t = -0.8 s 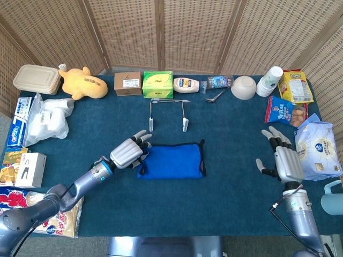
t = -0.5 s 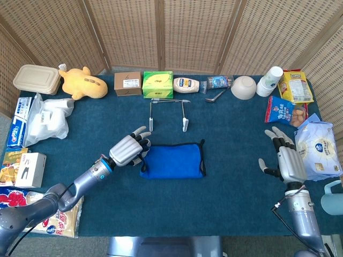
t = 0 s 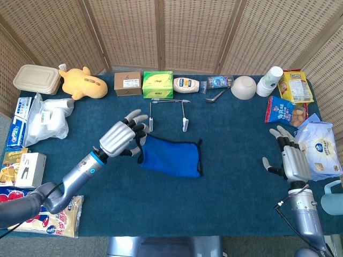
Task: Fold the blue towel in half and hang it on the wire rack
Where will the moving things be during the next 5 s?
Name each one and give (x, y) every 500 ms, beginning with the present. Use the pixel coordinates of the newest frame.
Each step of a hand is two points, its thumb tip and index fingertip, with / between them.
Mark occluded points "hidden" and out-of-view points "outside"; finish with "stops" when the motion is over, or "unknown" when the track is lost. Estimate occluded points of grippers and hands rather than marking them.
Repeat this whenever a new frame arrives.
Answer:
blue towel with black trim: (170, 157) (150, 135) (169, 120) (170, 106) (173, 101) (171, 96) (169, 96) (168, 104) (168, 112) stops
left robot hand: (140, 148)/(143, 143) (148, 118)/(150, 112) (161, 101)/(162, 94) (169, 87)/(170, 81) (167, 76)/(168, 69) (165, 67)/(165, 59) (161, 69)/(162, 61) (159, 78)/(164, 58) (159, 85)/(168, 48) (149, 93)/(154, 57) (117, 117)/(116, 82)
right robot hand: (264, 158)/(270, 130) (269, 161)/(276, 133) (273, 167)/(281, 140) (275, 171)/(284, 145) (279, 175)/(288, 148) (282, 176)/(293, 149) (282, 175)/(293, 149) (283, 175)/(293, 149) (282, 173)/(292, 146) (279, 168)/(288, 141) (275, 163)/(282, 136)

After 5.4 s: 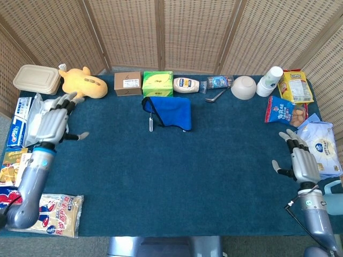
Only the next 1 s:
left robot hand: (88, 133)/(84, 99) (50, 176)/(40, 143) (34, 202)/(22, 171)
right robot hand: (273, 161)/(279, 133) (270, 164)/(274, 135) (267, 169)/(271, 140)

